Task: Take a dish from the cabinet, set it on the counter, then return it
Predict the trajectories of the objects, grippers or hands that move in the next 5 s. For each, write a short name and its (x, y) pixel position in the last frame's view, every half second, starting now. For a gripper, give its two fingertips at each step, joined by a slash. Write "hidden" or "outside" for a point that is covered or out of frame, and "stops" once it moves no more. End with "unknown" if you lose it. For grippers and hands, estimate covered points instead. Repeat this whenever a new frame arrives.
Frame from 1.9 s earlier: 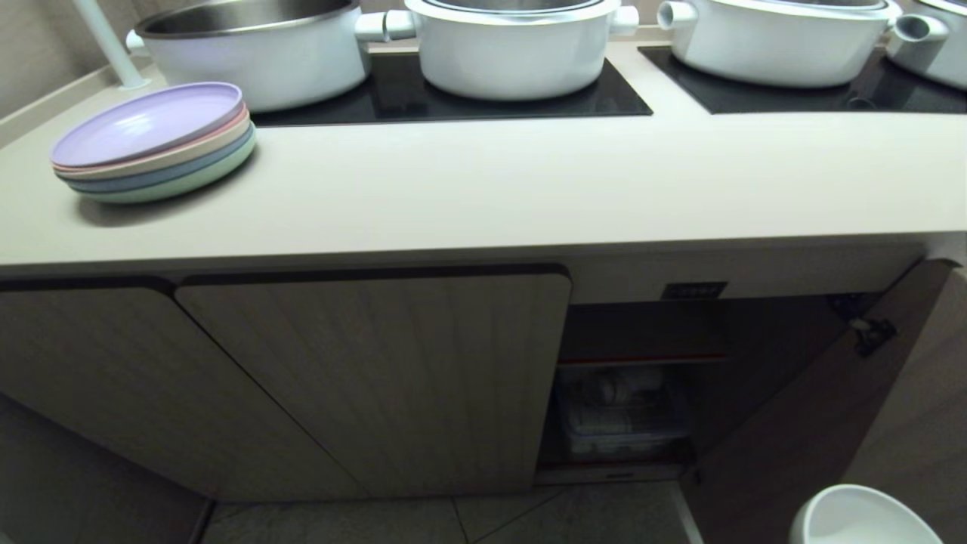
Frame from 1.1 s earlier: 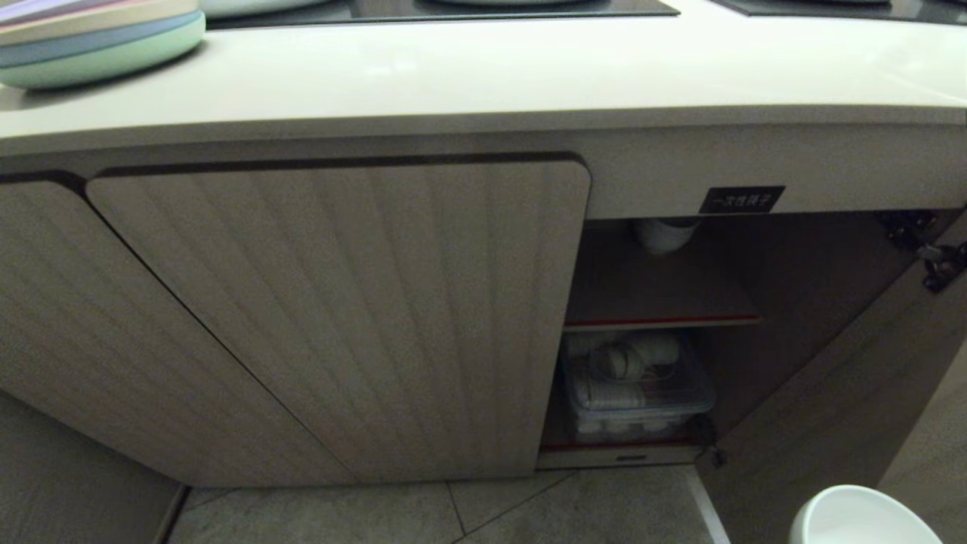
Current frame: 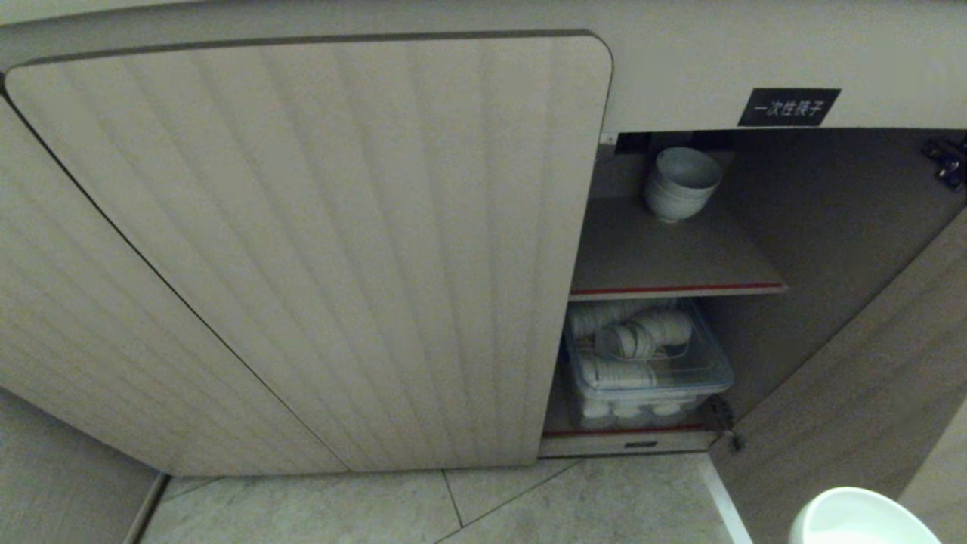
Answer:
white bowl: (873, 539) (873, 539) (873, 539) (871, 536) (857, 525) (822, 479) (782, 432) (757, 399) (737, 368) (721, 336) (712, 317)
robot's right gripper: outside outside outside outside outside (852, 501)/(861, 506) (809, 452)/(817, 457) (784, 421)/(792, 426) (762, 393)/(769, 398) (748, 356)/(754, 361) (738, 341)/(745, 346)

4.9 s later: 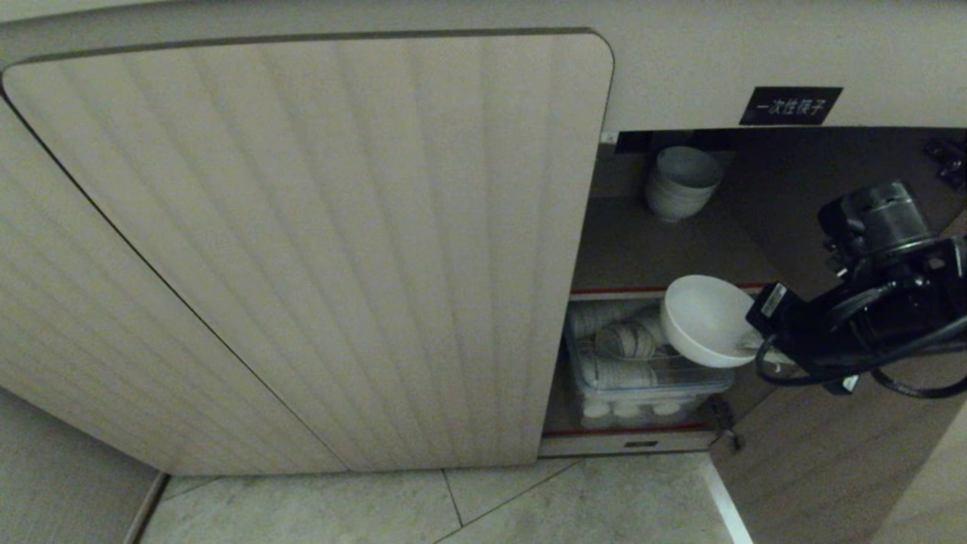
white bowl: (713, 320) (708, 307) (706, 300) (703, 293) (695, 284) (687, 273) (681, 265) (677, 261) (673, 257) (670, 255) (668, 250)
robot's right gripper: (740, 346)/(746, 351) (737, 329)/(743, 334) (735, 324)/(741, 329) (732, 317)/(738, 321) (722, 305)/(727, 309) (714, 291)/(719, 295) (707, 286)/(712, 290) (701, 283)/(706, 287) (695, 279)/(700, 283) (693, 274)/(698, 278) (693, 269)/(697, 273)

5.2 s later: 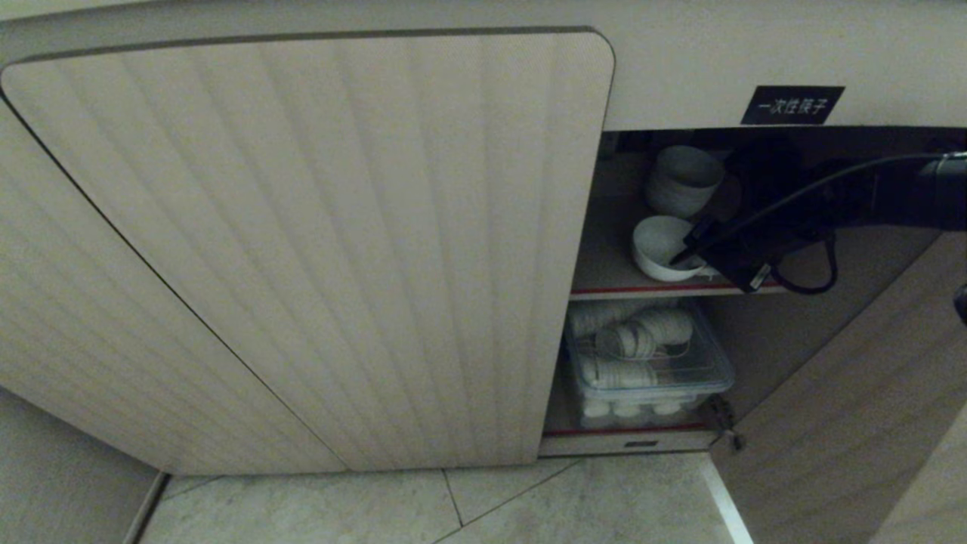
robot's right gripper: (692, 266)/(697, 270) (689, 267)/(694, 271) (687, 269)/(692, 273) (687, 268)/(691, 272) (686, 266)/(691, 269) (684, 261)/(689, 264) (682, 256)/(687, 259) (682, 256)/(687, 260) (672, 247)/(696, 267) (666, 239)/(704, 272) (666, 230)/(710, 266)

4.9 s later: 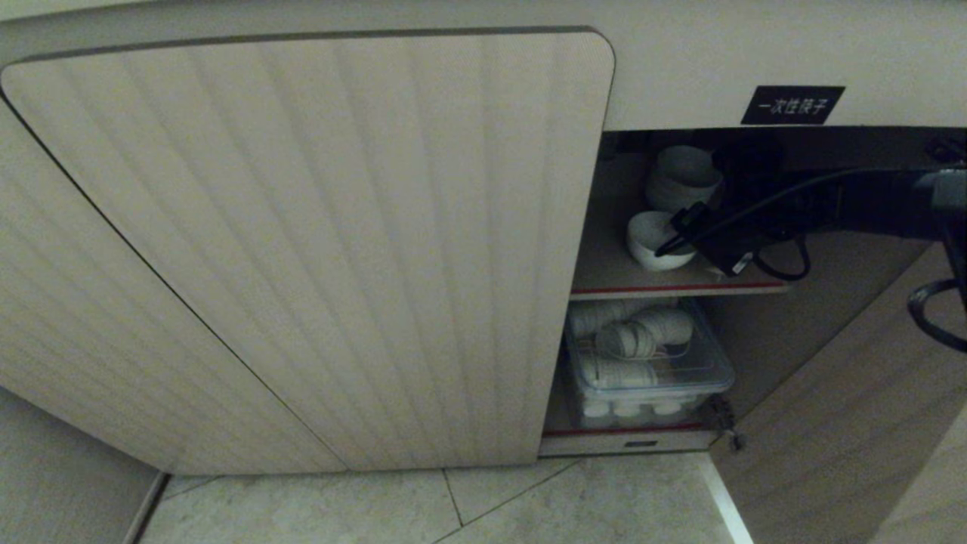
robot's right gripper: (666, 231)/(710, 266) (666, 224)/(714, 260) (667, 223)/(717, 258) (665, 222)/(718, 252) (665, 222)/(721, 242) (671, 216)/(730, 233) (679, 223)/(741, 239) (705, 230)/(738, 239) (734, 240)/(736, 240) (750, 256)/(753, 257) (769, 264)/(772, 264)

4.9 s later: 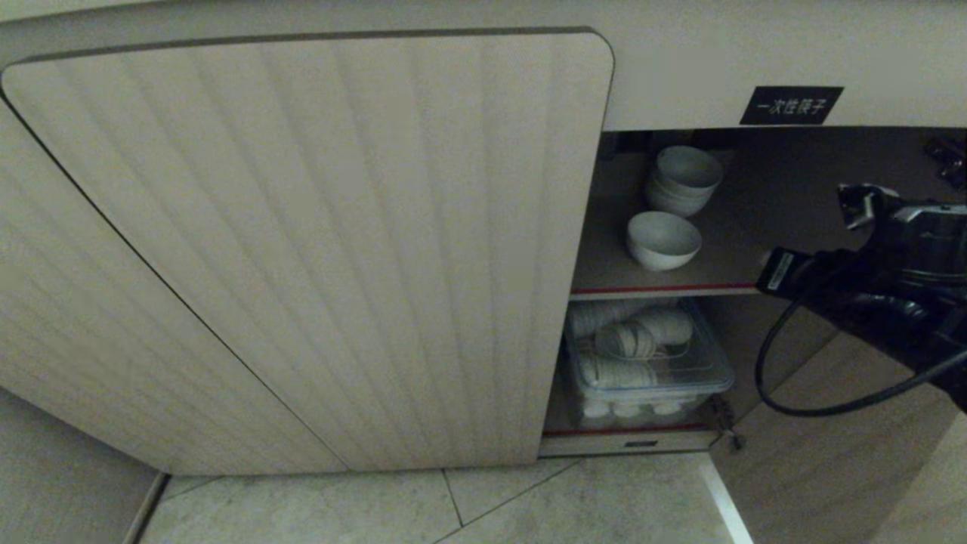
robot's right gripper: (765, 260)/(768, 261) (785, 273)/(788, 274) (805, 284)/(808, 285) (832, 321)/(835, 321) (880, 391)/(884, 392) (929, 467)/(933, 467) (965, 530)/outside outside outside stops

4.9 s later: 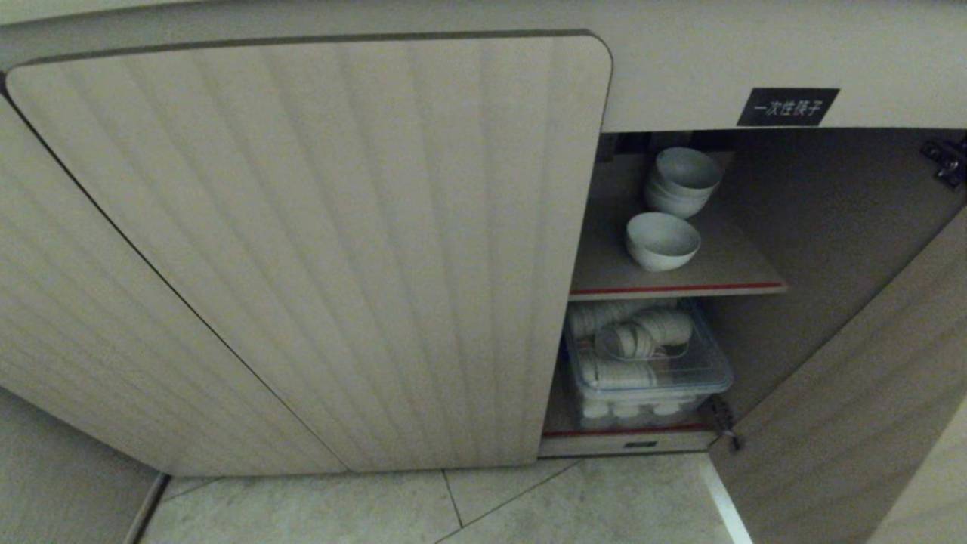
white bowl: (662, 240) (662, 240) (662, 240) (662, 240) (662, 240) (661, 238) (657, 231) (649, 216) (636, 190) (629, 175) (629, 175)

